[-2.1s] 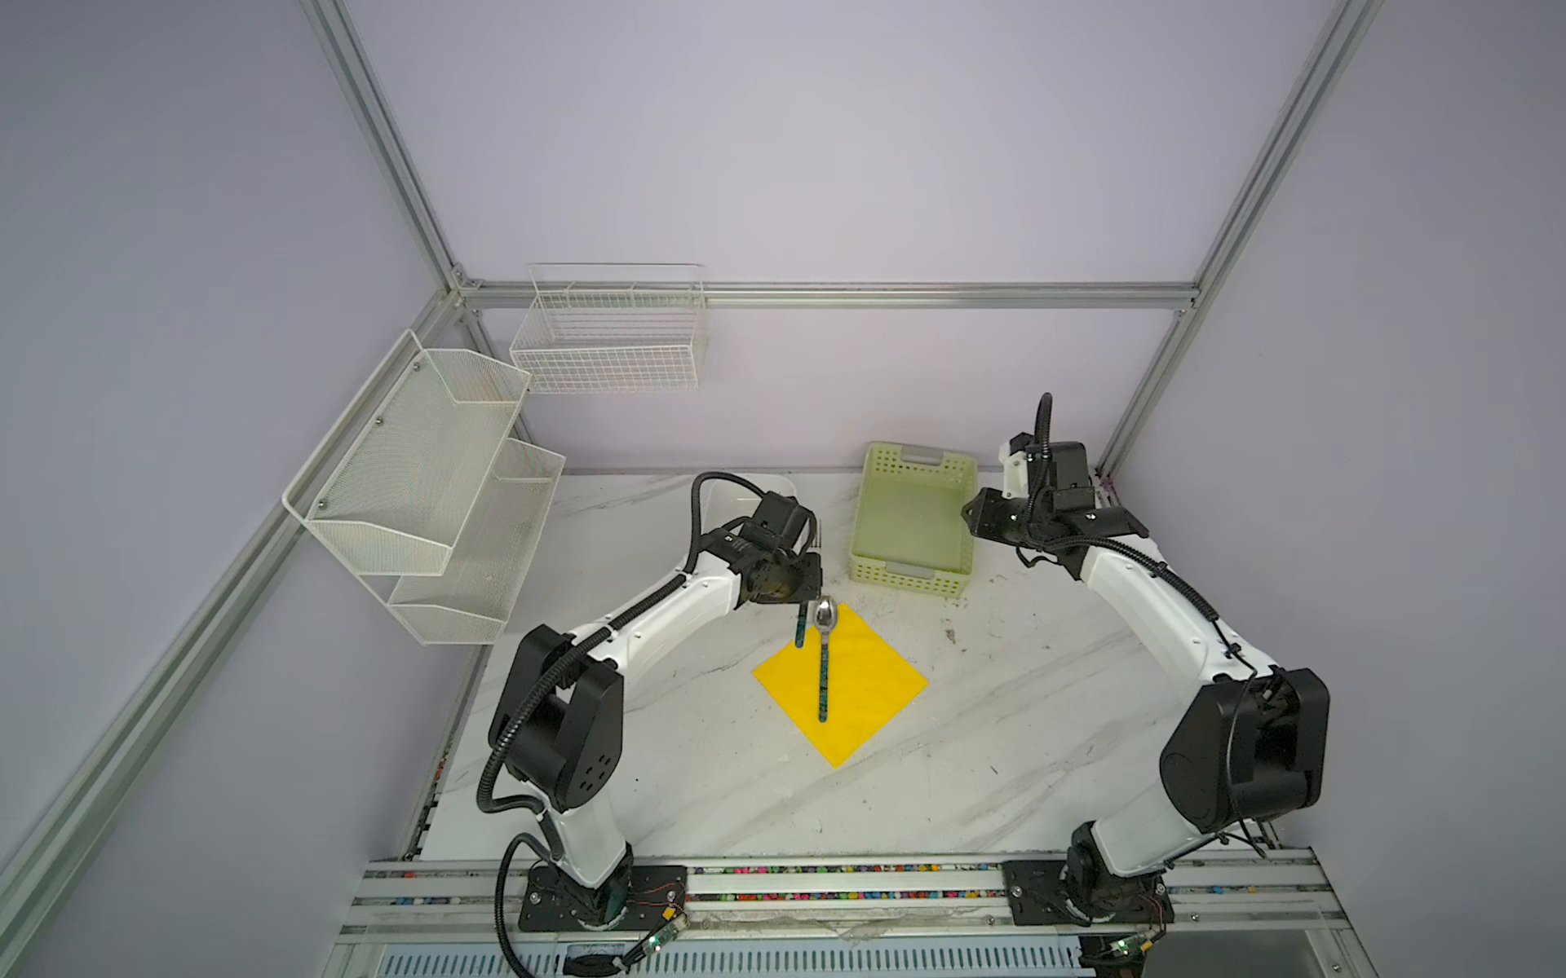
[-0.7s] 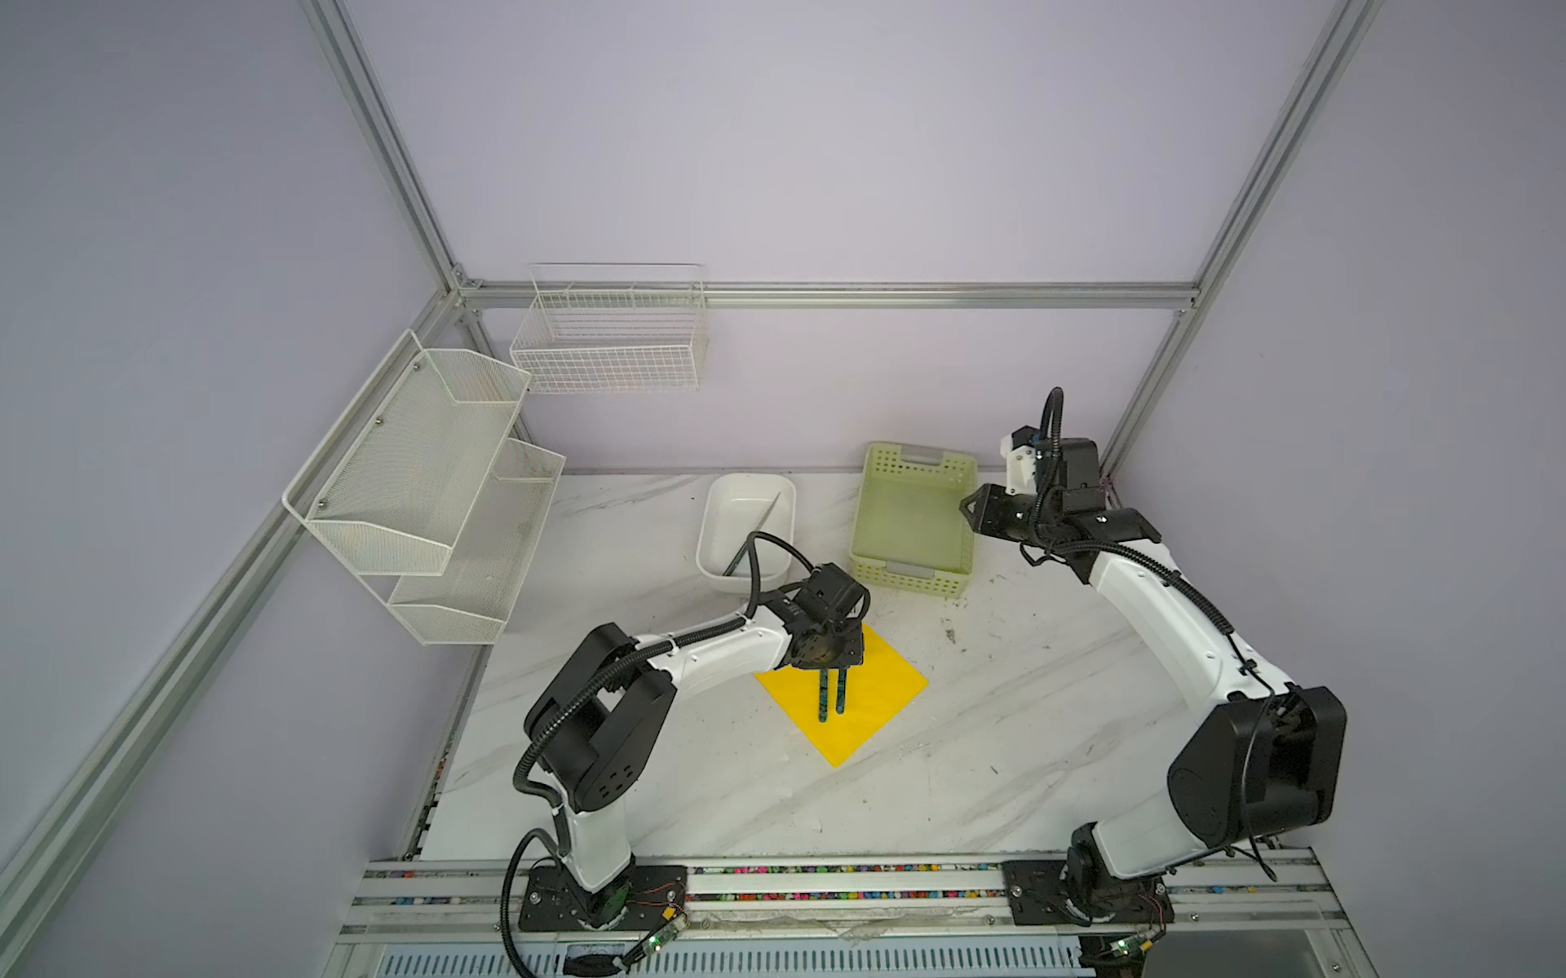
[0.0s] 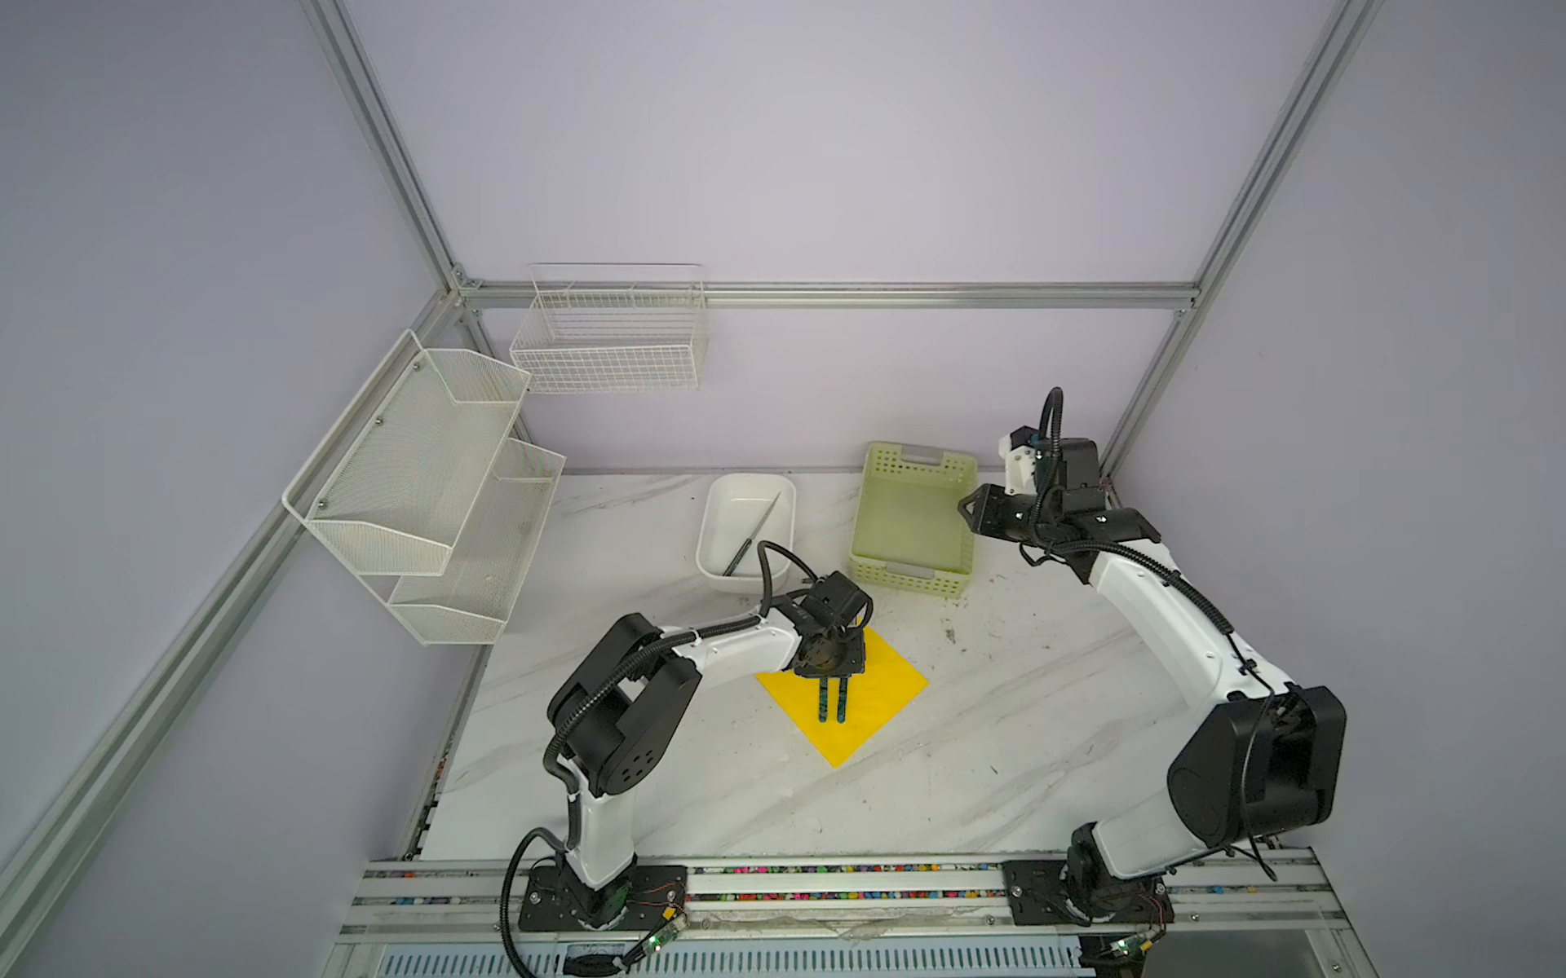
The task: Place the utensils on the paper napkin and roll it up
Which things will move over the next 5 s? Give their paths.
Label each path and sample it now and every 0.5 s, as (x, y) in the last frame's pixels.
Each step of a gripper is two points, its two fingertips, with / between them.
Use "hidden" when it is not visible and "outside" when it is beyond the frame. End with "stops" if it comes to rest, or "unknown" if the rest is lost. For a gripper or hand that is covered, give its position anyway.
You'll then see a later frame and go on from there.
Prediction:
robot's left gripper: (846, 662)/(850, 662) (841, 662)/(845, 662) (840, 661)/(844, 660) (838, 663)/(843, 663) (833, 665)/(845, 664) (806, 623)/(820, 622) (770, 604)/(781, 603) (778, 648)/(785, 647) (763, 645)/(770, 644) (734, 633)/(742, 632) (703, 616)/(711, 615)
robot's right gripper: (960, 505)/(972, 508) (958, 505)/(971, 508) (954, 508)/(967, 511) (954, 508)/(967, 511) (954, 508)/(967, 511) (914, 536)/(927, 538) (844, 608)/(858, 610) (864, 671)/(875, 673) (879, 679)/(890, 681) (888, 671)/(900, 672) (856, 653)/(869, 654)

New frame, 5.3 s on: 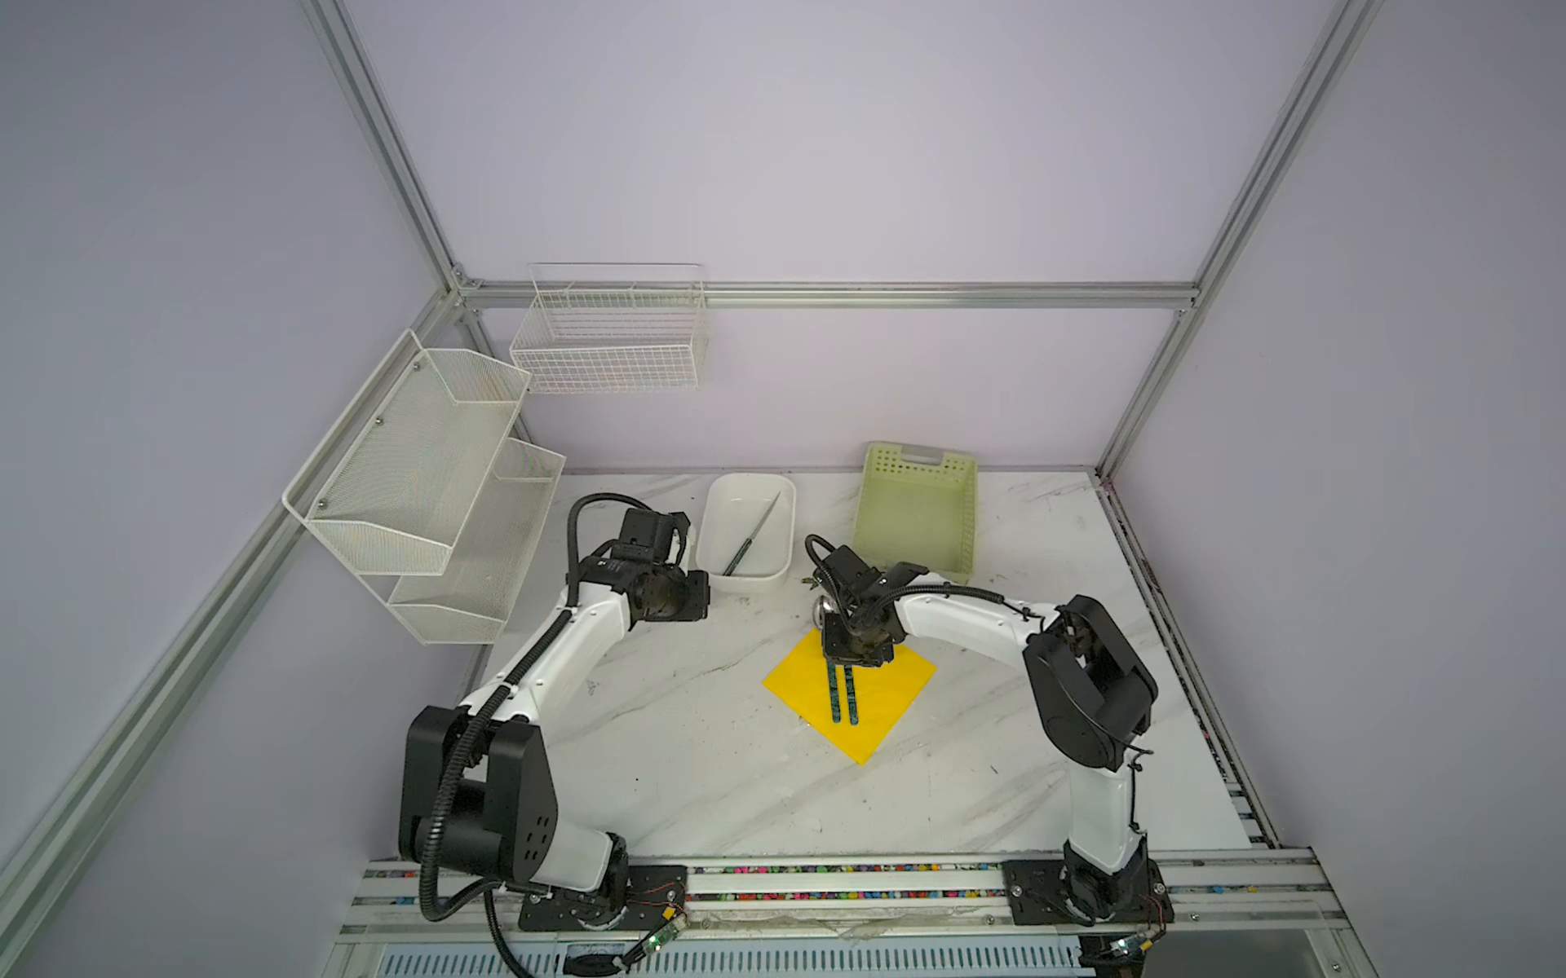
robot's left gripper: (696, 601)/(705, 601) (698, 600)/(706, 600) (697, 600)/(705, 599) (696, 598)/(705, 598) (698, 598)/(706, 598) (698, 600)/(706, 600) (698, 600)/(706, 600) (698, 601)/(706, 600) (707, 562)/(719, 561) (726, 549)/(740, 551) (727, 553)/(740, 556)
robot's right gripper: (835, 656)/(848, 657) (838, 655)/(850, 656) (839, 656)/(852, 657) (842, 660)/(850, 661) (843, 655)/(849, 655) (842, 656)/(848, 656) (842, 655)/(848, 655) (841, 654)/(855, 654) (863, 607)/(878, 608) (891, 604)/(906, 605) (889, 605)/(904, 607)

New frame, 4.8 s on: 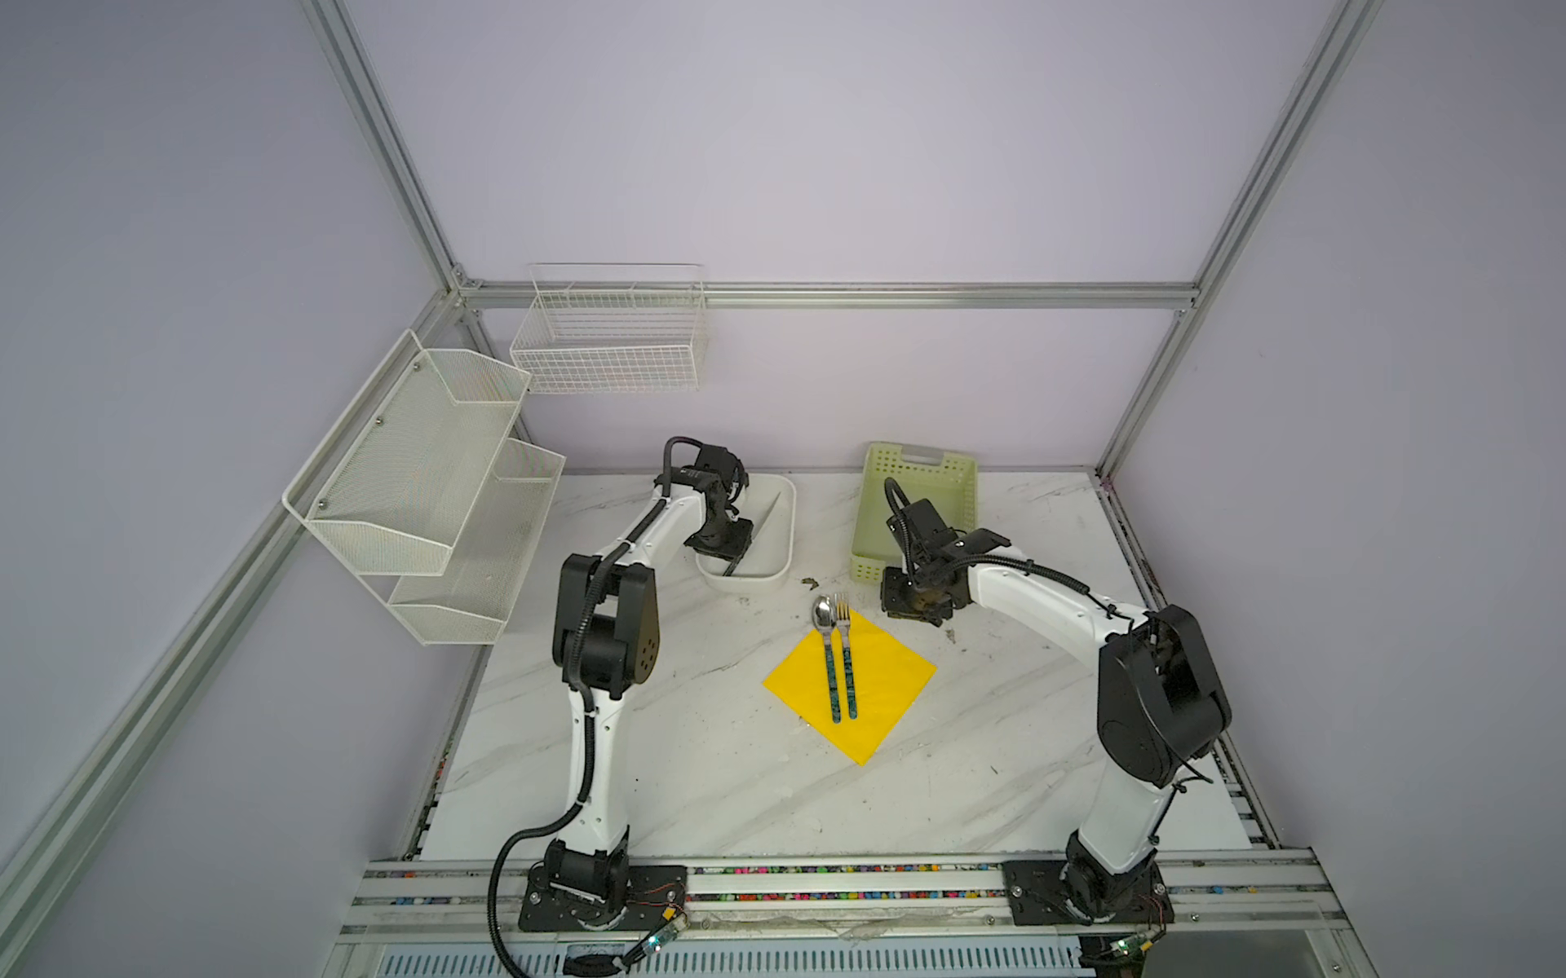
teal-handled knife: (751, 535) (751, 535) (747, 533) (749, 513) (761, 479) (798, 457) (803, 462) (806, 463) (812, 463) (823, 461) (835, 458)
robot's left gripper: (726, 550)/(740, 554) (729, 563)/(742, 567) (735, 566)/(738, 566) (737, 556)/(738, 557) (751, 510)/(754, 510) (788, 495)/(790, 495) (794, 501)/(796, 501) (797, 504)/(799, 505) (796, 503)/(802, 504) (786, 477)/(810, 486) (808, 480)/(825, 496)
robot's right gripper: (889, 606)/(904, 607) (889, 604)/(904, 606) (889, 602)/(903, 604) (880, 588)/(894, 590) (839, 543)/(852, 549) (806, 485)/(817, 493) (799, 476)/(808, 485) (796, 477)/(803, 485) (797, 478)/(800, 481) (825, 474)/(828, 475) (833, 477)/(834, 474)

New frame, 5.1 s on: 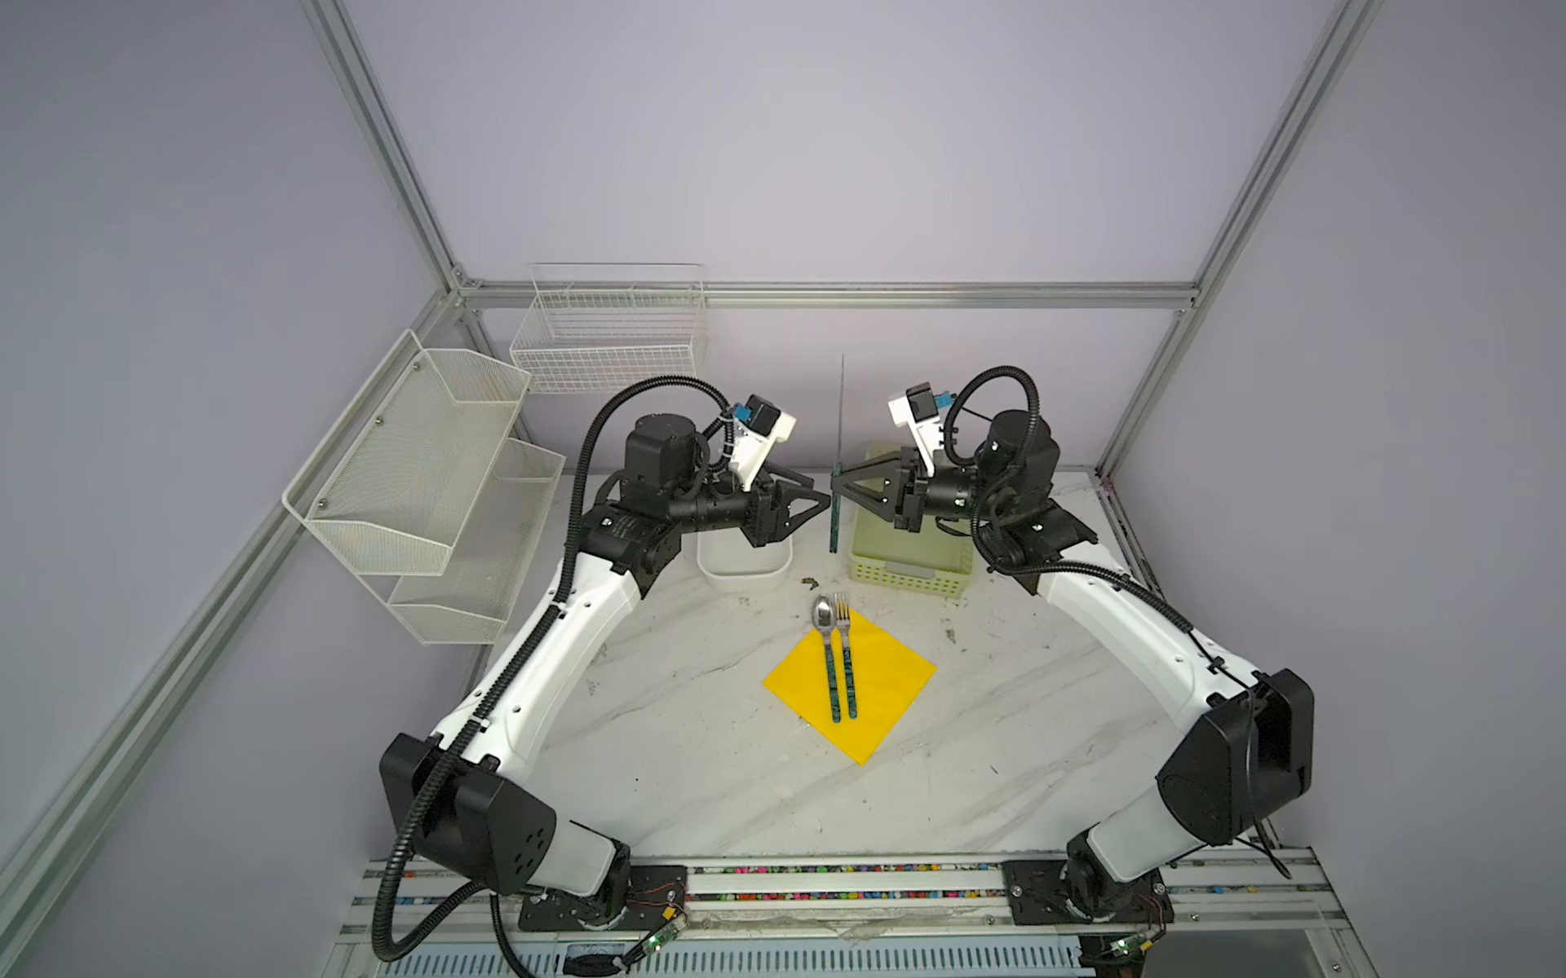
teal-handled knife: (837, 457) (847, 459) (853, 460) (855, 460) (856, 462) (856, 462) (856, 465) (856, 467) (848, 487) (852, 551) (845, 613)
robot's left gripper: (814, 484)/(829, 499) (834, 499)/(838, 512) (843, 506)/(846, 521) (852, 513)/(853, 524) (856, 511)/(857, 521) (856, 509)/(857, 517) (854, 509)/(855, 513) (851, 509)/(852, 513) (849, 523)/(852, 526) (844, 577)/(848, 577) (846, 646)/(850, 645)
robot's right gripper: (833, 483)/(834, 480) (841, 491)/(840, 487) (847, 489)/(845, 485) (847, 490)/(846, 486) (847, 493)/(846, 488) (849, 494)/(847, 489) (850, 495)/(848, 490) (854, 497)/(850, 483) (913, 464)/(914, 455) (955, 459)/(961, 459) (962, 468)/(969, 469)

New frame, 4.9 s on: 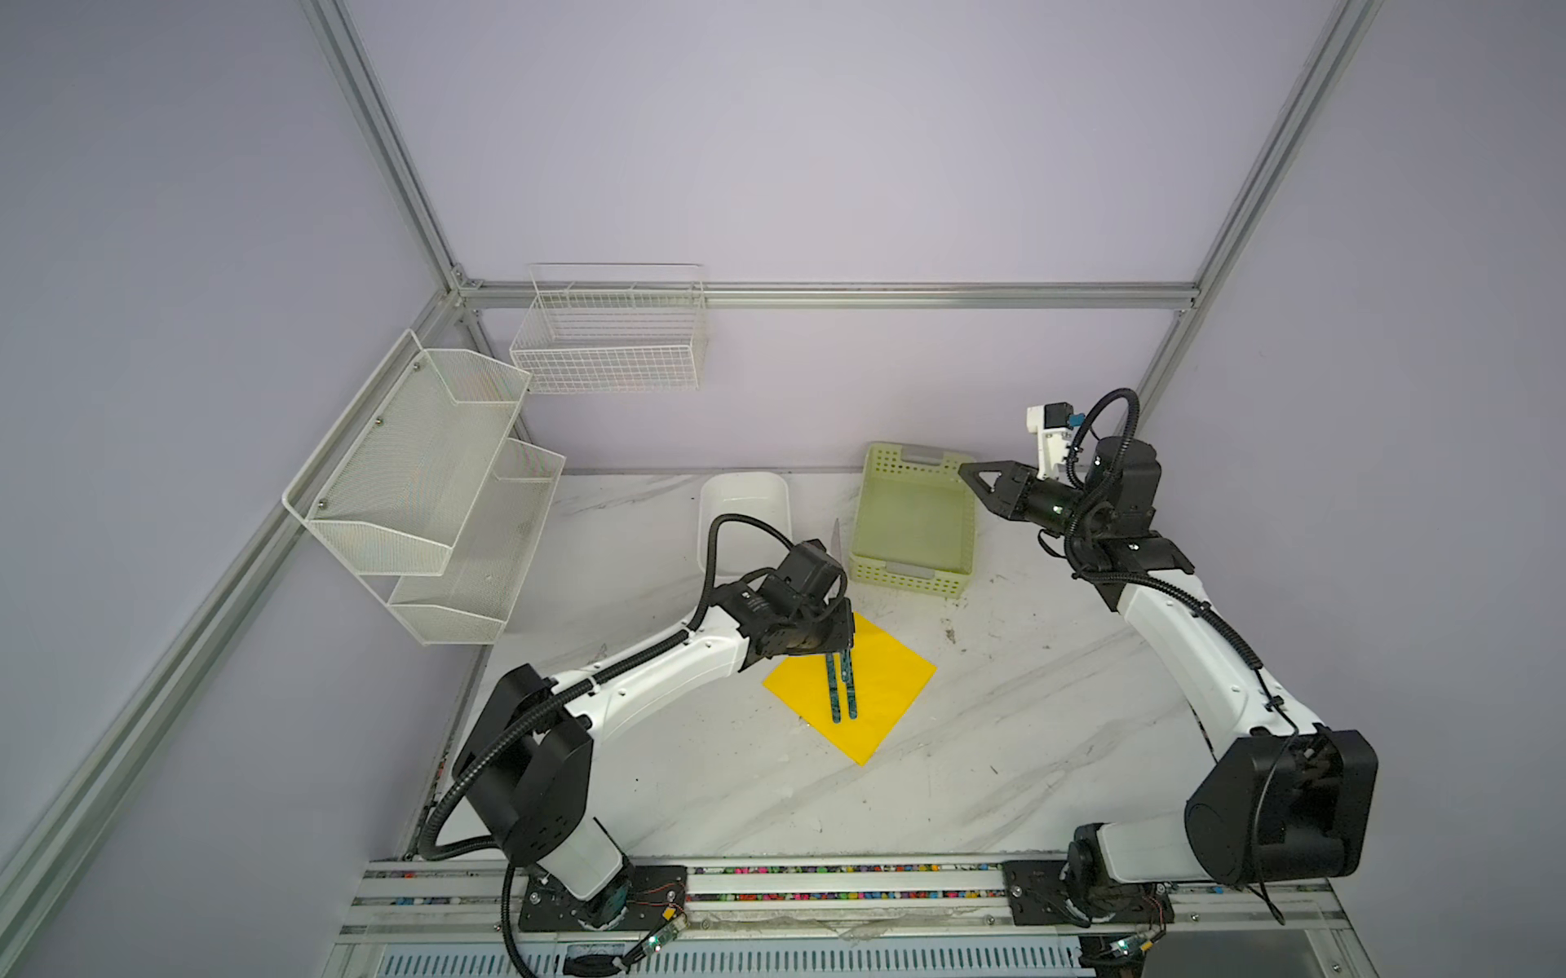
teal-handled knife: (844, 604) (846, 649) (851, 665) (858, 660) stops
robot's left gripper: (844, 631)/(848, 630) (845, 689)/(849, 688) (861, 677)/(865, 677) (869, 674)/(873, 673) (870, 674)/(873, 674) (868, 674)/(871, 674) (866, 674)/(870, 674) (863, 676)/(869, 676) (858, 674)/(870, 673) (831, 609)/(843, 608) (744, 572)/(756, 571)
robot's right gripper: (962, 468)/(968, 470) (962, 472)/(968, 473) (967, 467)/(973, 468) (968, 467)/(974, 467) (968, 467)/(974, 467) (968, 467)/(974, 467) (967, 467)/(973, 468) (967, 468)/(973, 468) (969, 467)/(975, 467) (977, 485)/(986, 487) (902, 576)/(910, 577)

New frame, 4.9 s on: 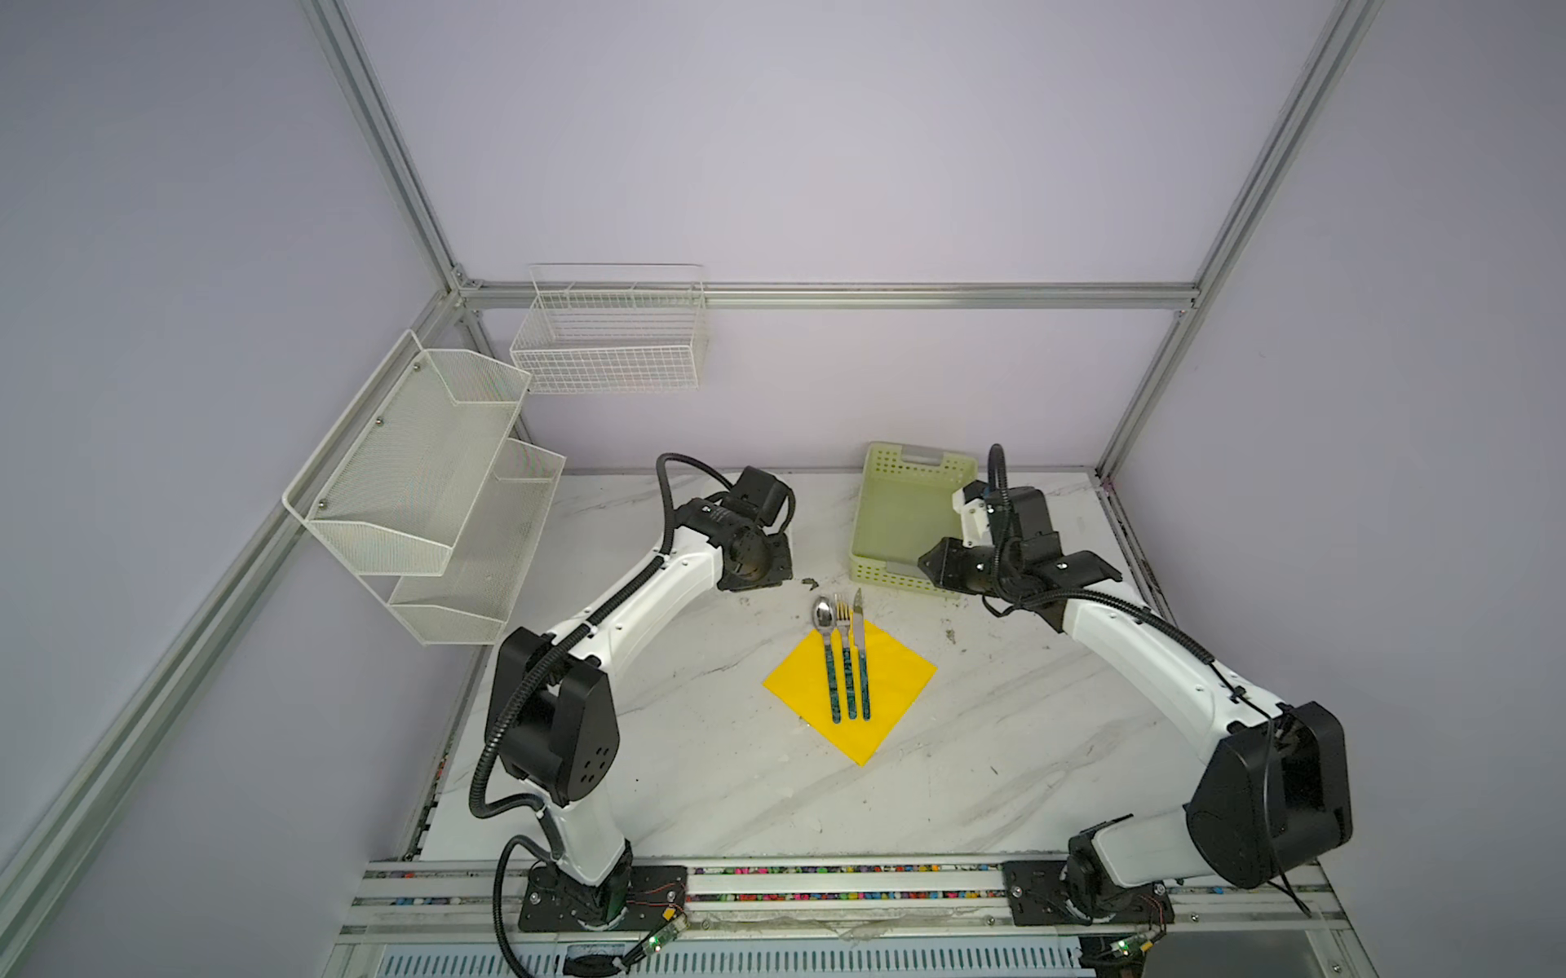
robot's left gripper: (762, 574)/(774, 572) (703, 570)/(715, 569) (694, 578)/(705, 576) stops
robot's right gripper: (921, 561)/(929, 563) (855, 653)/(864, 653) stops

